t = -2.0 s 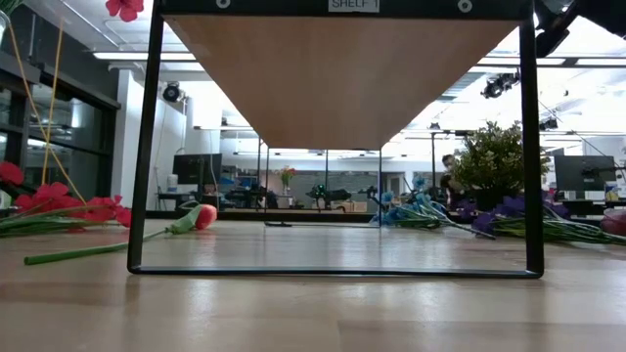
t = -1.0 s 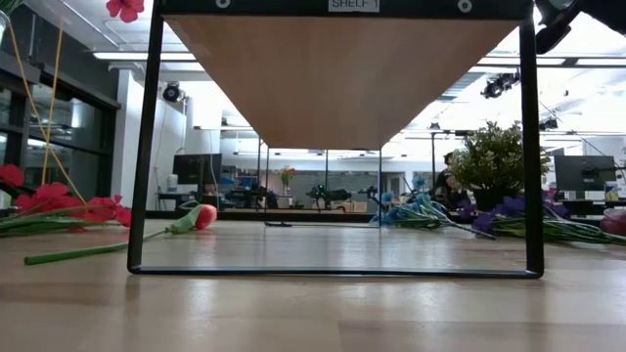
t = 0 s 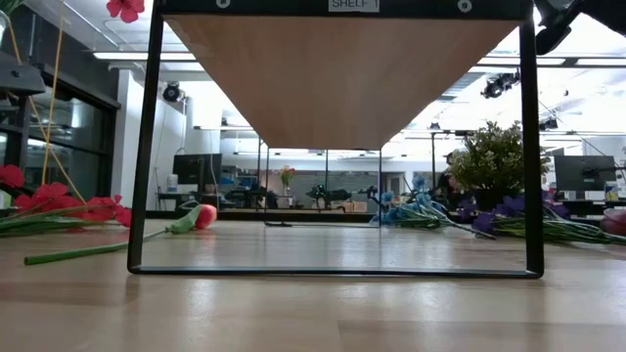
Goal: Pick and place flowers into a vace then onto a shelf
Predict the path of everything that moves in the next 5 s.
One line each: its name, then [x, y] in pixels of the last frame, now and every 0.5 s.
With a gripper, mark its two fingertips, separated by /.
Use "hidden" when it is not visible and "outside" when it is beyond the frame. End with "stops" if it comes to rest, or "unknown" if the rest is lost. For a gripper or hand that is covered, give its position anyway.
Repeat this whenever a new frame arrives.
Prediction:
red flower bunch: [57, 207] [57, 207] [57, 207] [57, 207] [57, 207] [57, 207] [57, 207] [56, 207] [52, 204] [49, 200] [35, 162]
pink-red flower: [125, 7] [125, 7] [125, 7] [125, 7] [125, 7] [126, 7] [132, 8] [150, 7] stops
robot's left gripper: outside/[30, 197] outside/[24, 225] outside/[42, 219] outside/[43, 219] outside/[16, 228] outside/[26, 237] outside/[28, 244] outside/[6, 246] outside outside outside

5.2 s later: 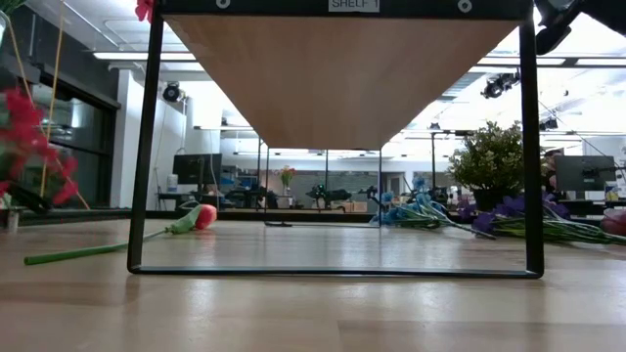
red flower bunch: [29, 147] [35, 90] [34, 83] [32, 75] [25, 68] [41, 44] [57, 26] [54, 16] [53, 5] hidden hidden

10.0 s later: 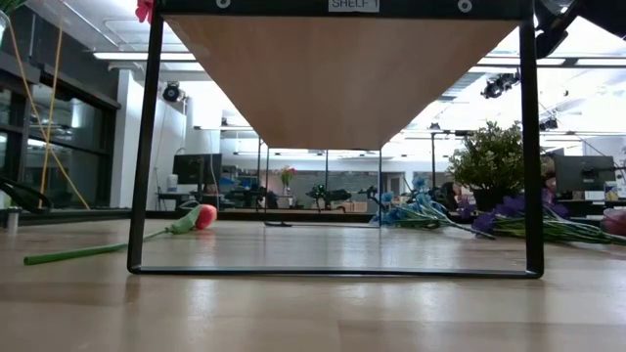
pink-red flower: [150, 7] [150, 7] [150, 7] [153, 7] [159, 9] [152, 11] [121, 12] [88, 10] [74, 7] [61, 5] [48, 4]

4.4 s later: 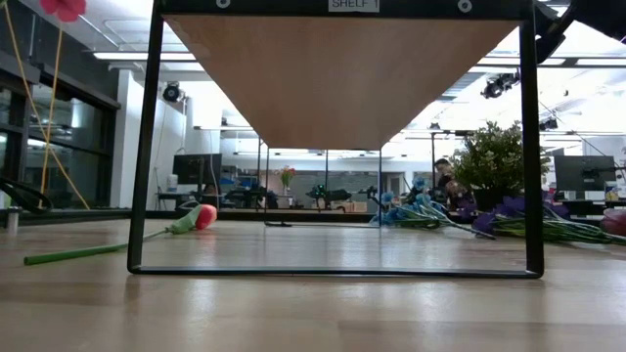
pink-red flower: [64, 5] [50, 5] [37, 4] [31, 5] [46, 9] stops
robot's right gripper: outside outside outside outside outside outside outside/[505, 1] outside/[505, 1] outside/[505, 1] outside/[503, 3] outside/[501, 7]

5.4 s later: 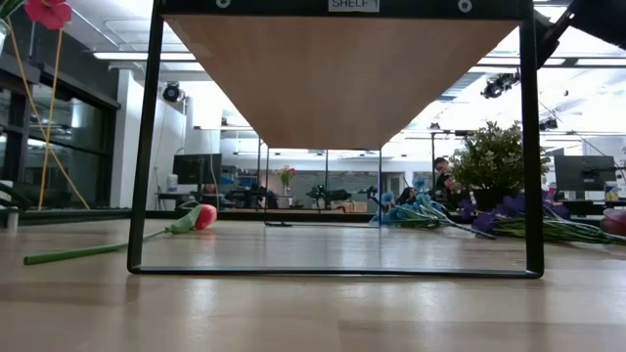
robot's left gripper: [231, 40]/[248, 22] [210, 85]/[230, 71] [203, 124]/[225, 110] [188, 154]/[213, 141] [194, 166]/[221, 153] [193, 171]/[222, 160] [202, 196]/[232, 184] [206, 213]/[237, 200] [190, 229]/[221, 218] [182, 236]/[213, 226] [178, 238]/[208, 230]

